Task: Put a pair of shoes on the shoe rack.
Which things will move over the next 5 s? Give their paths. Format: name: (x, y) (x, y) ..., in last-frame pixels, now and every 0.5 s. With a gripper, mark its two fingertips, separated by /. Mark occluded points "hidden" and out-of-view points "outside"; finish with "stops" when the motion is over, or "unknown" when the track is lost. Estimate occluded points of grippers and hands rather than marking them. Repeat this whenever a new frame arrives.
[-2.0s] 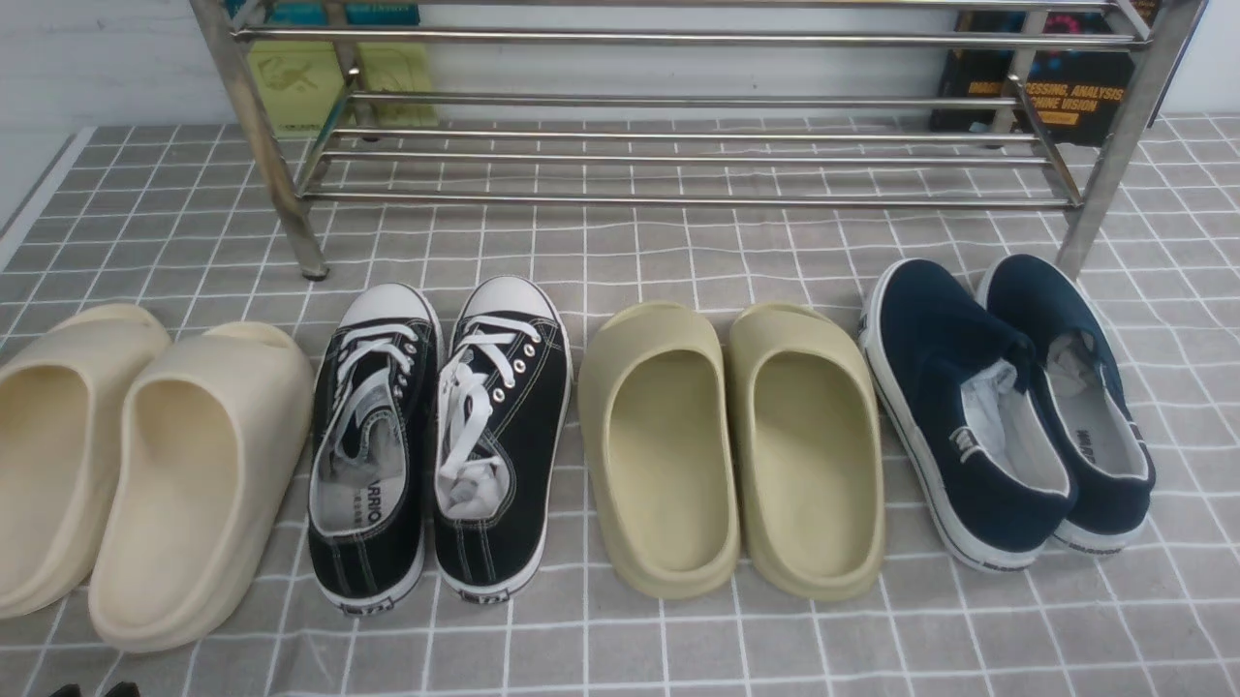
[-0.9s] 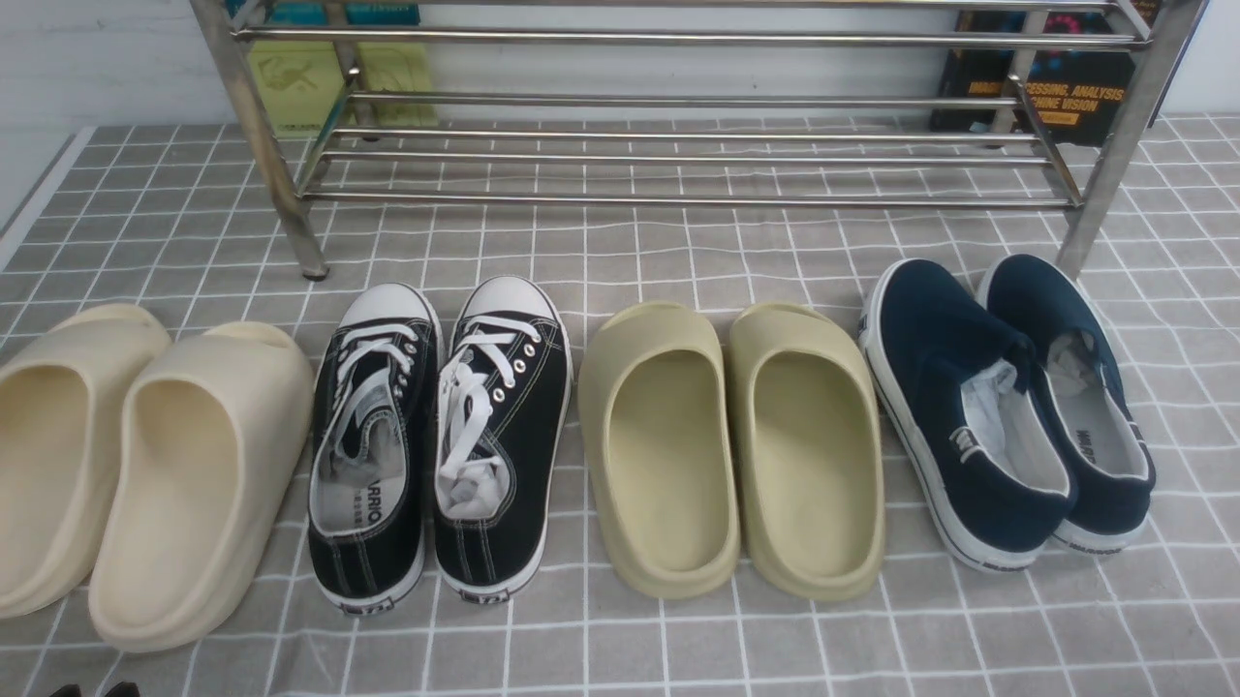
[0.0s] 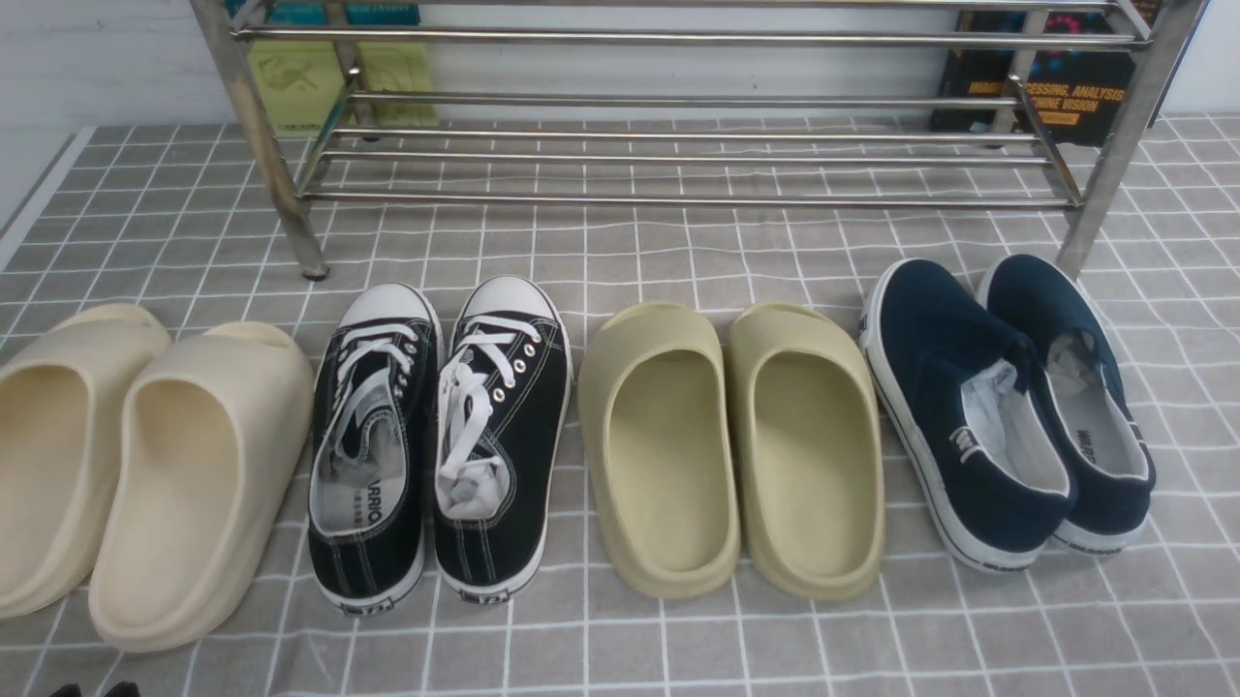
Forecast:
navy slip-on shoe: (969, 410) (969, 410) (969, 410) (969, 411) (958, 390) (896, 281) (834, 171) (825, 154) stops
navy slip-on shoe: (1066, 399) (1066, 399) (1066, 399) (1066, 399) (1070, 399) (1070, 400) (1071, 401) (1071, 401) (1071, 401) (1071, 401) (1100, 298)
right gripper: outside outside outside (981, 452)/(1001, 399) (933, 434)/(962, 402) (872, 318)/(897, 294) (811, 201)/(832, 186) (825, 112)/(852, 124) (1050, 244)/(1104, 223) (1042, 414)/(1085, 397) (1081, 329)/(1112, 310)

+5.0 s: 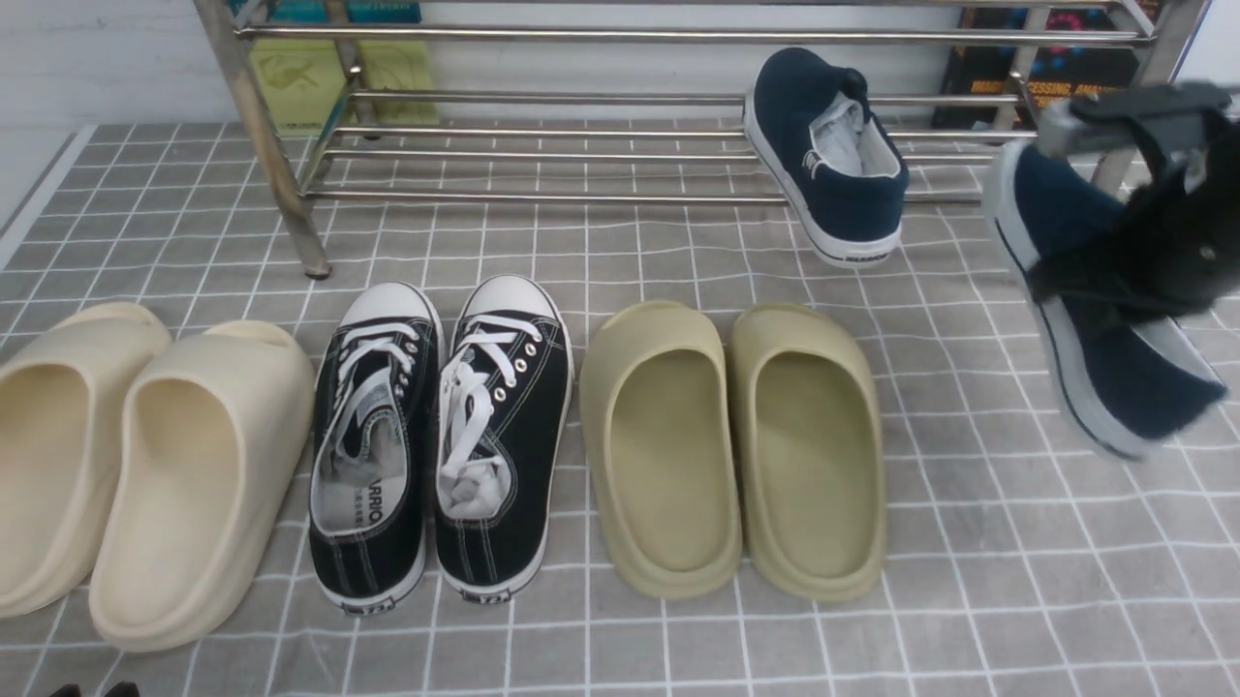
navy slip-on shoe: (1100, 298) (975, 161) (940, 151) stops
right gripper: (1081, 329)/(1112, 310) (961, 182)/(988, 167) (907, 157)/(944, 143) (907, 74)/(942, 89) outside outside outside outside outside outside outside

